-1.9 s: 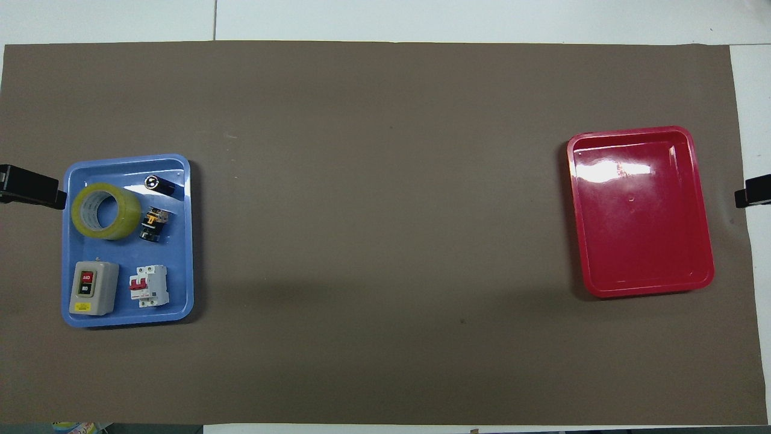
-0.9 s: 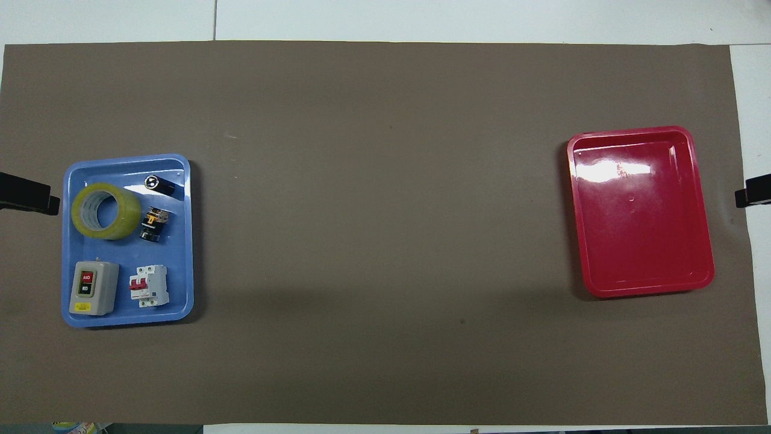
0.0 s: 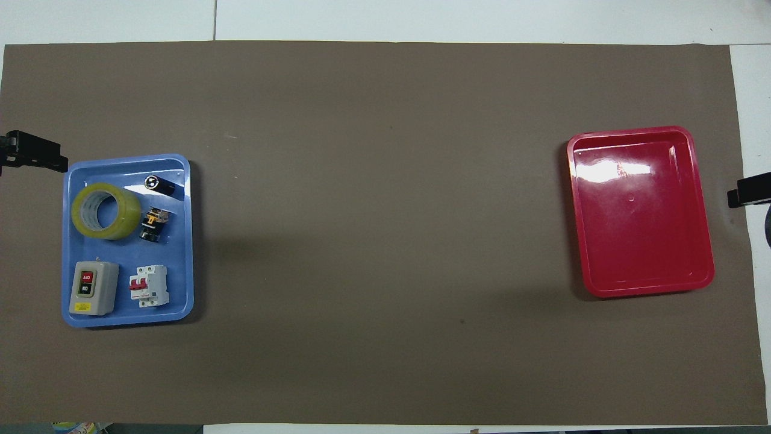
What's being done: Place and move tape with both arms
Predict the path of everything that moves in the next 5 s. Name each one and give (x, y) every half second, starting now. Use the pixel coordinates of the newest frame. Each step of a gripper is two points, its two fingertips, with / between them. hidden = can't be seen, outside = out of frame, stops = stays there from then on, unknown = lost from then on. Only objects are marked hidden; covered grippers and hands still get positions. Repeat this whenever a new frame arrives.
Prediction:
yellow tape roll: (106, 211) (106, 211) (106, 211) (107, 211) (111, 213) (82, 202) (123, 189) (249, 196) (333, 210) (363, 218) (363, 218)
robot's left gripper: (58, 164)/outside (69, 173)/(20, 183) (91, 201)/(47, 213) (103, 213)/(64, 225) (103, 222)/(84, 229) (70, 216)/(60, 220) (85, 192)/(74, 195) (238, 196)/(227, 198) (336, 219)/(326, 221) (349, 216)/(329, 219) (295, 197)/(248, 205)
robot's right gripper: outside/(734, 198) outside/(729, 198) outside/(726, 199) outside/(726, 199) outside/(726, 199) outside/(725, 199) outside/(725, 199) outside/(725, 199) outside/(725, 199) outside/(723, 199) (708, 181)/(638, 184)

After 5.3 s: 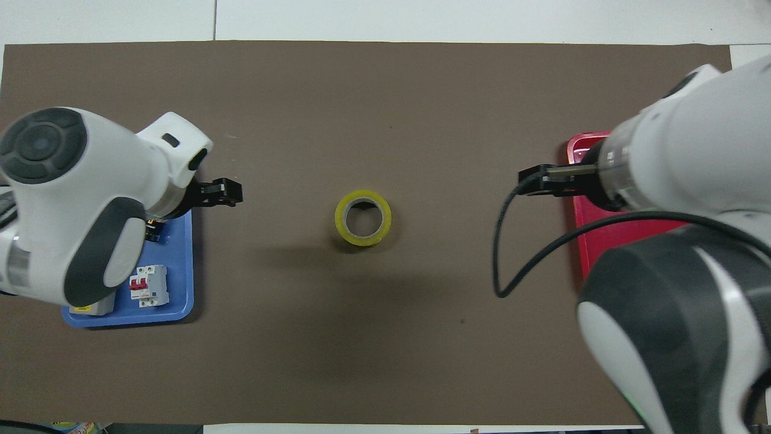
yellow tape roll: (363, 218) (363, 218) (363, 218) (363, 218) (363, 218) (377, 207) (431, 190) (582, 181) (642, 203) (637, 214) (637, 213)
robot's left gripper: (226, 198)/(173, 206) (87, 197)/(27, 205) (49, 193)/outside (65, 195)/outside stops
robot's right gripper: (595, 185)/(528, 187) (457, 195)/(406, 192) (421, 221)/(376, 220) (410, 221)/(368, 222) (399, 217)/(372, 217) (392, 216)/(383, 216) (445, 180)/(435, 180) (618, 175)/(606, 177) (671, 194)/(661, 197) (664, 206)/(654, 209) (673, 201)/(653, 206)

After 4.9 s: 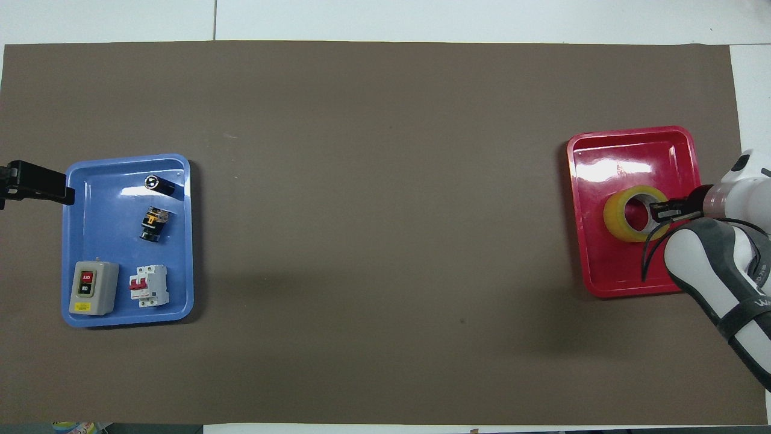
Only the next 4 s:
robot's right gripper: (671, 203)/(654, 207) (713, 194)/(664, 201) outside/(735, 217) outside/(746, 196) outside/(767, 189) outside/(770, 184) outside outside outside/(757, 189)

